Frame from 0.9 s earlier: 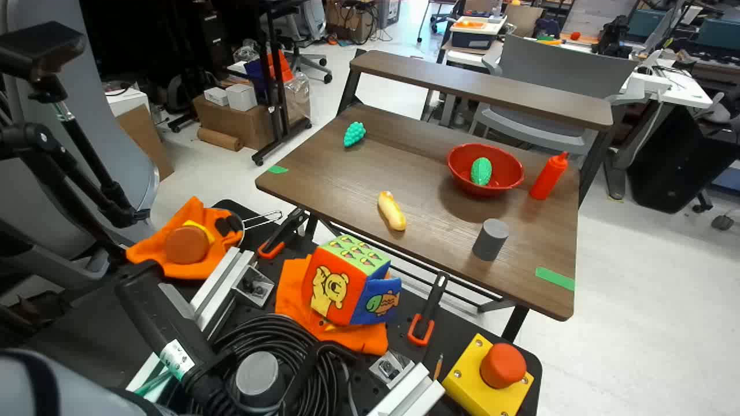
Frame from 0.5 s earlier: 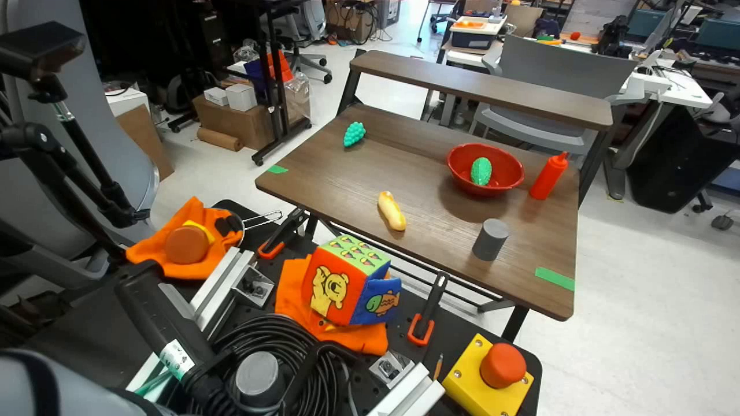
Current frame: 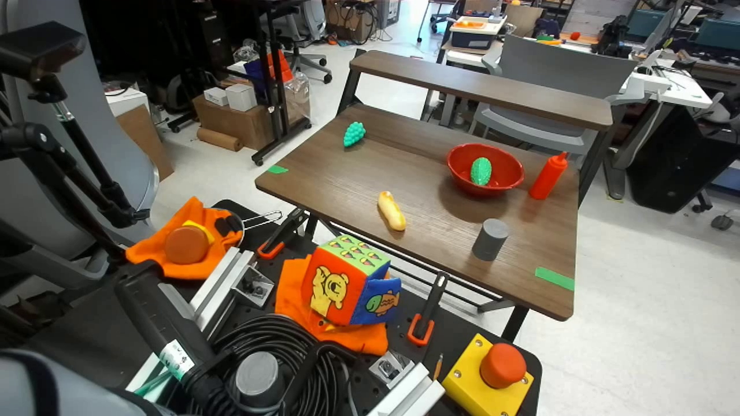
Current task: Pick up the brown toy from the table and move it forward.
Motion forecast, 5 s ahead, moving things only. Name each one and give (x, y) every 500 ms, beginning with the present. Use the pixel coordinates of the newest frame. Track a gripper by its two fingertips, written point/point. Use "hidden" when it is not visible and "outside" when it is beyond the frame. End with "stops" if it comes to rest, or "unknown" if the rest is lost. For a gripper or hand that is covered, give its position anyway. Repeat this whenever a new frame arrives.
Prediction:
brown toy bread: (392, 210) (392, 210) (392, 210) (392, 210) (392, 210) (395, 210) (397, 197) (396, 164) (402, 136) (407, 132) (408, 141)
gripper: outside (441, 18)/(374, 13) (418, 113)/(364, 111) (409, 171)/(363, 177) (420, 196)/(378, 204) (415, 212)/(381, 218) (406, 212)/(390, 215) (401, 183)/(384, 186) (412, 136)/(397, 136) (415, 135)/(401, 134) (414, 150)/(401, 149)

